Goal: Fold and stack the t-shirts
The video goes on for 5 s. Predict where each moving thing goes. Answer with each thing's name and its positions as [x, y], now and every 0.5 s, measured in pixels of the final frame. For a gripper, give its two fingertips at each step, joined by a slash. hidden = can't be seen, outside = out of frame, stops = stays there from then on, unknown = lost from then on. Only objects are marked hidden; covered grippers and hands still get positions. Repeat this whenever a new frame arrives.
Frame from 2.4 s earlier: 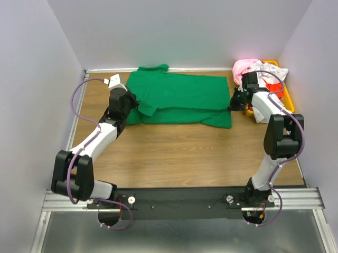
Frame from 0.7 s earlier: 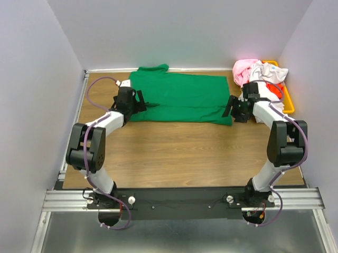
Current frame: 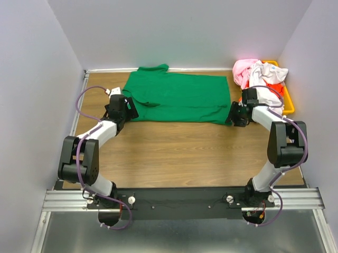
green t-shirt: [176, 97] [176, 97] [176, 97] [175, 98] [174, 103] [172, 107] stops
robot's left gripper: [121, 116]/[135, 112] [120, 121]/[132, 117] [119, 119]/[127, 116] [122, 118]/[122, 118] [115, 114]/[115, 114] [102, 126]/[116, 118] [120, 119]/[135, 114] [135, 119]/[149, 116] [140, 113]/[154, 110] [149, 103]/[163, 103] [138, 106]/[152, 105]
robot's right gripper: [226, 122]/[234, 125] [227, 123]/[232, 125] [229, 124]/[230, 124] [230, 125]/[230, 125] [233, 127]/[233, 127] [231, 127]/[240, 130] [223, 122]/[231, 125] [212, 127]/[221, 129] [212, 128]/[220, 130] stops

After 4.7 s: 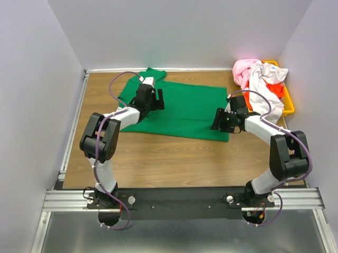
green t-shirt: [172, 107] [172, 107] [172, 107] [172, 107] [172, 107] [172, 107] [172, 107] [172, 107] [172, 107] [172, 108] [174, 116]
robot's left gripper: [149, 103]/[162, 103] [138, 105]/[152, 104] [140, 105]/[150, 104] [141, 107]/[147, 106] [144, 107]/[144, 107] [151, 107]/[151, 107] [154, 104]/[154, 104] [150, 102]/[165, 104] [146, 103]/[162, 103] [145, 118]/[160, 116] [148, 129]/[163, 126]
robot's right gripper: [211, 128]/[220, 130] [209, 128]/[217, 130] [208, 127]/[216, 129] [208, 127]/[216, 129] [208, 128]/[216, 130] [208, 128]/[217, 130] [208, 128]/[217, 130] [208, 128]/[217, 129] [198, 118]/[208, 119] [199, 122]/[208, 124] [204, 130]/[214, 133]

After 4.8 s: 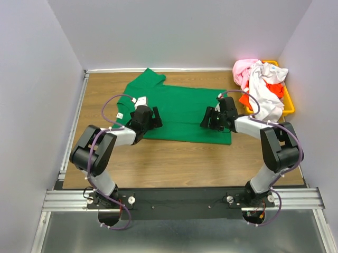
green t-shirt: [172, 111] [177, 123] [177, 123] [177, 123] [177, 126] [178, 131] stops
robot's left gripper: [146, 123]/[160, 120] [152, 138]/[167, 135] [154, 122]/[169, 119] [149, 130]/[164, 128] [149, 135]/[164, 133] [147, 138]/[163, 135] [139, 95]/[155, 92] [139, 77]/[153, 76] [142, 73]/[156, 75] [144, 81]/[155, 82] [147, 83]/[156, 84]
robot's right gripper: [201, 126]/[211, 128] [208, 137]/[218, 139] [203, 120]/[213, 122] [204, 131]/[214, 133] [206, 135]/[216, 137] [208, 140]/[219, 142] [215, 109]/[226, 113] [227, 104]/[234, 107] [230, 106]/[236, 108] stops

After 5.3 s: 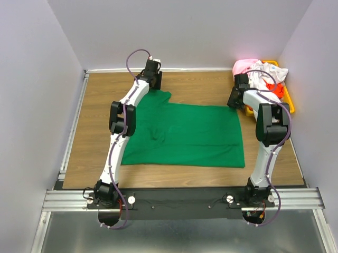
green t-shirt: [178, 132] [178, 132] [178, 132] [178, 126] [178, 119] [179, 121] [180, 126] [181, 129] stops
robot's left gripper: [148, 86]/[156, 87] [152, 87]/[152, 87] [150, 87]/[150, 87] [147, 82]/[147, 82] [145, 68]/[145, 68] [145, 84]/[145, 84] [139, 101]/[139, 101] [135, 109]/[135, 109] [131, 117]/[138, 115] [134, 115]/[146, 113] [145, 109]/[157, 108]
robot's right gripper: [230, 106]/[235, 108] [230, 106]/[234, 108] [231, 107]/[233, 108] [231, 105]/[231, 105] [229, 91]/[229, 91] [230, 103]/[230, 103] [234, 112]/[234, 112] [236, 118]/[236, 118] [235, 123]/[239, 124] [230, 115]/[239, 119] [224, 121]/[233, 124]

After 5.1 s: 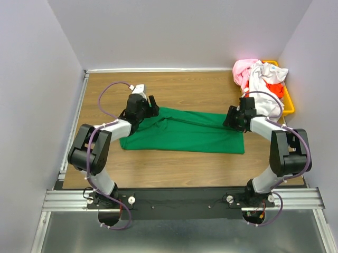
robot's left gripper: [147, 109]/[159, 108] [155, 113]/[166, 113] [159, 123]/[170, 122] [156, 114]/[168, 113] [153, 114]/[160, 114] [156, 115]/[156, 115] [157, 122]/[157, 122] [159, 126]/[159, 126] [154, 131]/[166, 130] [144, 125]/[155, 122] [142, 118]/[153, 115]

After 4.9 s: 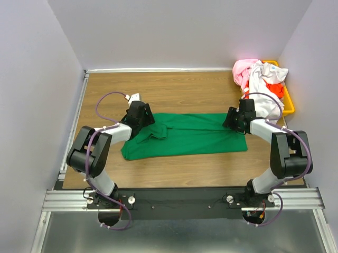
green t-shirt: [182, 134] [182, 133] [182, 131] [183, 127] [184, 125] [184, 124] [186, 118] stops
robot's left gripper: [142, 120]/[153, 117] [144, 116]/[155, 113] [146, 112]/[157, 109] [148, 100]/[159, 98] [147, 105]/[158, 103] [153, 118]/[164, 116] [157, 109]/[167, 107] [153, 98]/[164, 97] [128, 132]/[140, 128] [122, 133]/[131, 129] [127, 132]/[135, 129]
robot's right gripper: [223, 124]/[233, 128] [220, 119]/[229, 122] [210, 122]/[220, 125] [211, 113]/[221, 116] [209, 110]/[219, 113] [207, 120]/[217, 122] [209, 117]/[219, 120] [210, 114]/[220, 117] [210, 114]/[220, 116] [210, 119]/[221, 121] [210, 119]/[221, 121]

